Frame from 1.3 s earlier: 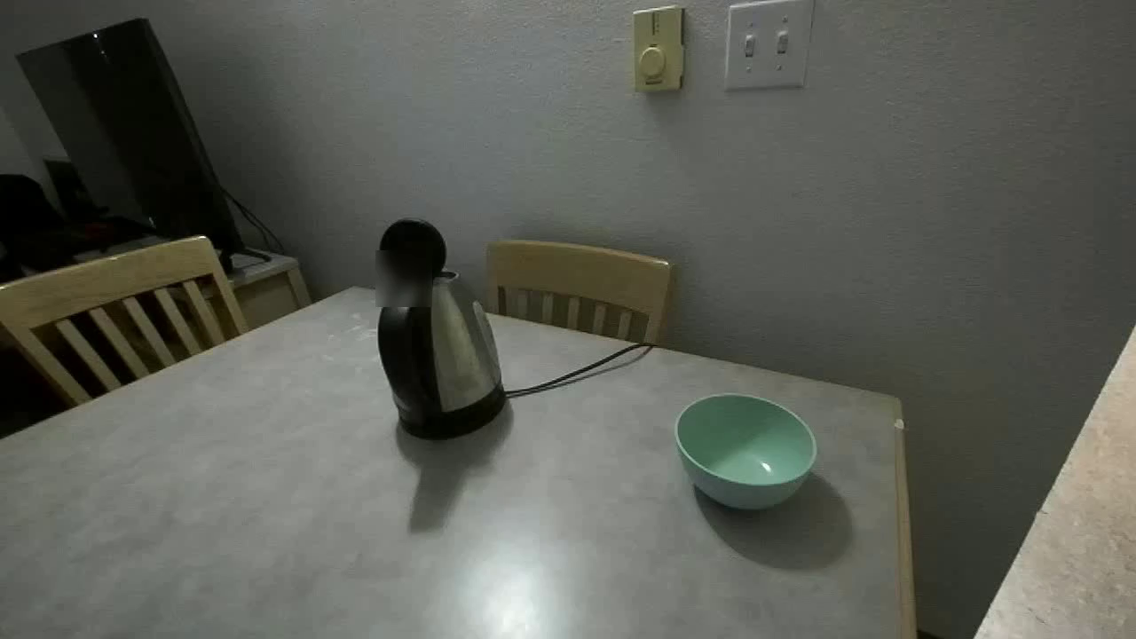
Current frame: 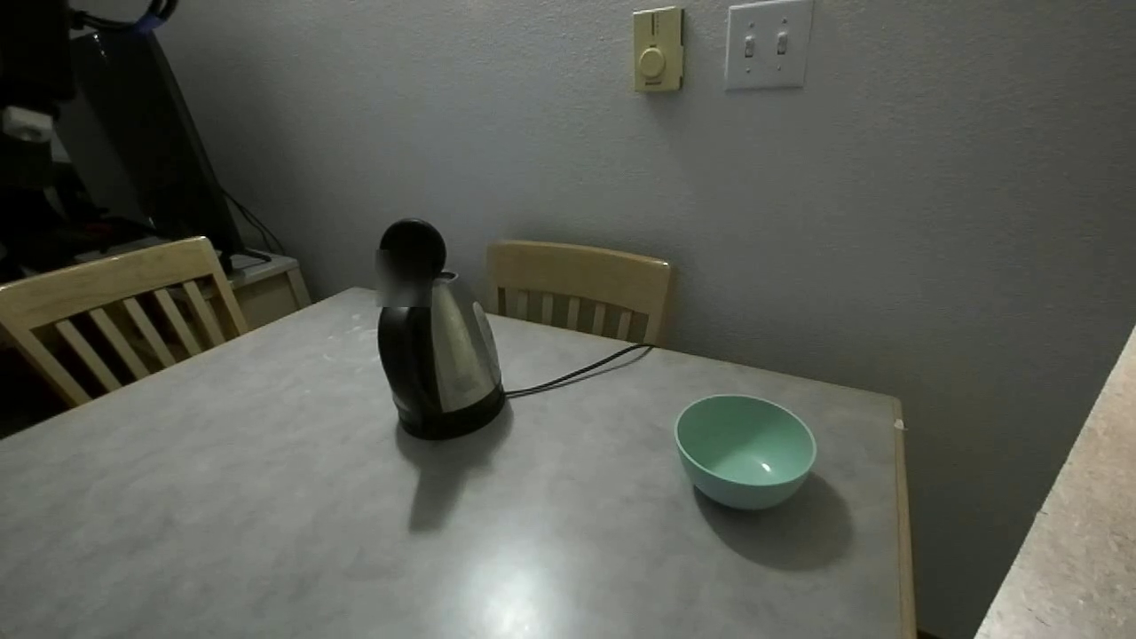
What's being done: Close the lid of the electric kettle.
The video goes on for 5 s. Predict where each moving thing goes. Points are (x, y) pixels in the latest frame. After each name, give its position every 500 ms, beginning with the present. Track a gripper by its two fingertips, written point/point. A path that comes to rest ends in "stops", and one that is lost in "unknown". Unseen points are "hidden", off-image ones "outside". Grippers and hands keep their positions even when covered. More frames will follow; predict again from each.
black kettle lid: (412, 252) (412, 252) (412, 252) (412, 252) (412, 252) (412, 252) (414, 254) (417, 256) (421, 264) (422, 275) (422, 275)
black robot gripper: outside outside (249, 224)/(341, 233) (253, 225)/(346, 234) (327, 201)/(408, 208) (391, 224)/(428, 231) (405, 232)/(424, 236) (413, 240)/(419, 242) (410, 266)/(416, 268) (412, 280)/(417, 282) (414, 279)/(419, 281)

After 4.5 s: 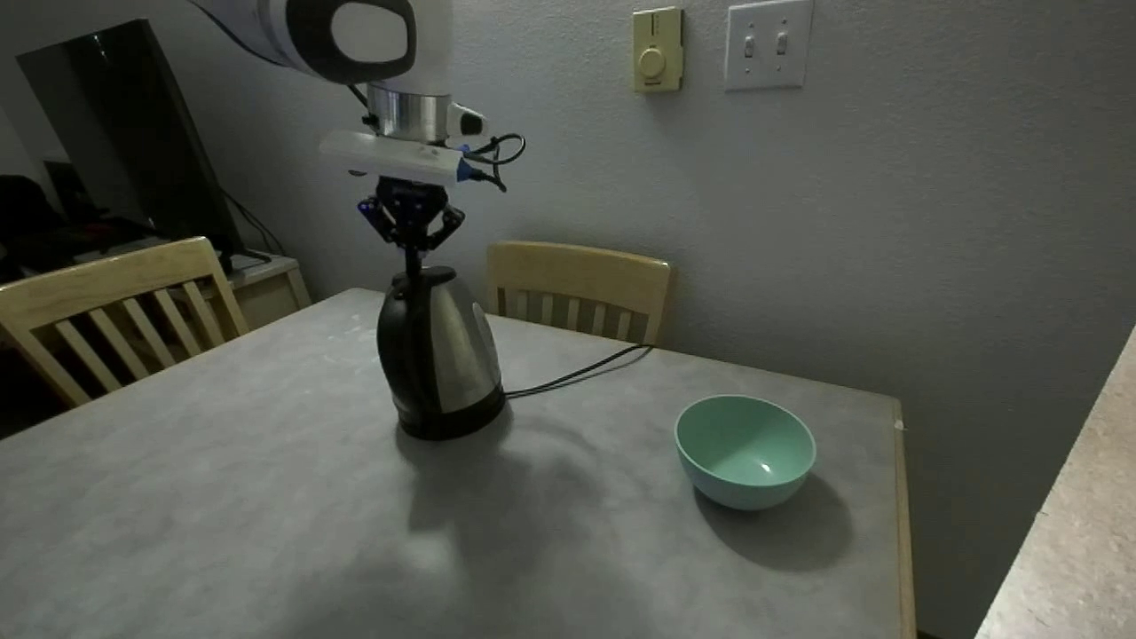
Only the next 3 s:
black robot gripper: (412, 280)/(417, 282) (414, 279)/(419, 281) (416, 279)/(420, 280) (424, 263)/(427, 265) (414, 220)/(419, 221) (393, 193)/(411, 193) (361, 184)/(402, 184)

